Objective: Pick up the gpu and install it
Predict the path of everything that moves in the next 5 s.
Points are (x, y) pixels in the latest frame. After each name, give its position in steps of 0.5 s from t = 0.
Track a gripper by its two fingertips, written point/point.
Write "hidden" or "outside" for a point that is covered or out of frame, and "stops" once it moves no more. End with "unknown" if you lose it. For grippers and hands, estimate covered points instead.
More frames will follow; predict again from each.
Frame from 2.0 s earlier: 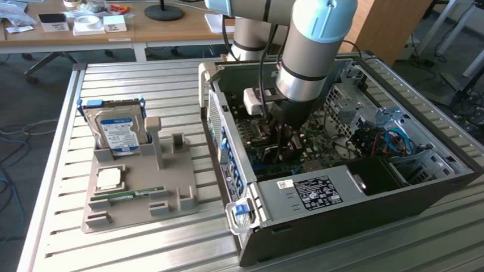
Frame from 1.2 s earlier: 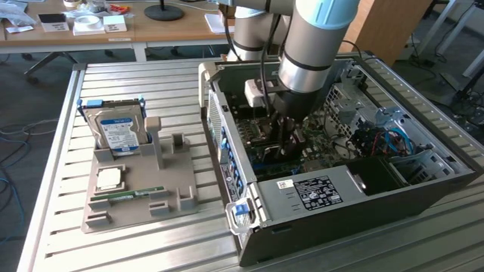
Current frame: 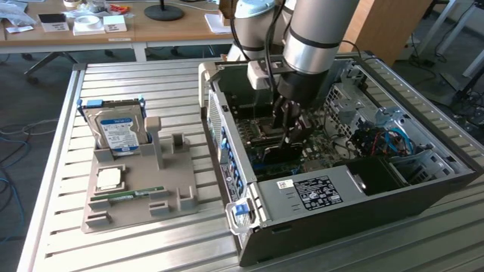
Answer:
gripper: (277, 128)/(285, 146) (277, 126)/(286, 144) (277, 124)/(286, 142) (278, 123)/(287, 140) (278, 120)/(288, 137) (279, 117)/(289, 135) (279, 117)/(289, 134) (279, 117)/(289, 134) (279, 117)/(289, 134) (280, 120)/(287, 132) (282, 124)/(285, 129)

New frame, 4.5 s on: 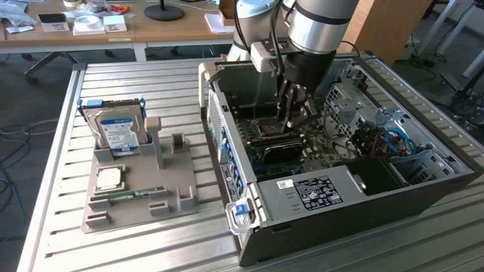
gripper: (280, 120)/(287, 132) (282, 124)/(285, 129) (284, 126)/(284, 126) (284, 126)/(284, 126) (285, 126)/(285, 127) (284, 129)/(284, 129) (283, 129)/(283, 130) (283, 129)/(283, 129) (281, 129)/(282, 129) (280, 132)/(280, 132) (279, 135)/(279, 135)

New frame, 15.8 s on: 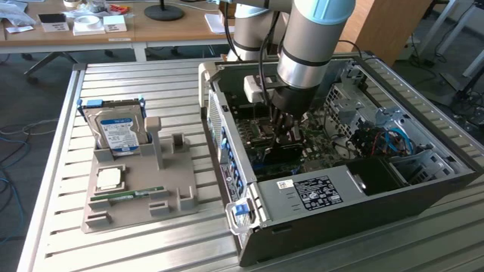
gripper: (276, 145)/(276, 145) (276, 145)/(276, 145) (276, 145)/(276, 145) (276, 144)/(276, 145) (277, 142)/(277, 142) (278, 138)/(278, 138) (280, 134)/(280, 134) (282, 128)/(282, 129) (284, 122)/(284, 122) (286, 117)/(286, 117) (287, 114)/(287, 114)

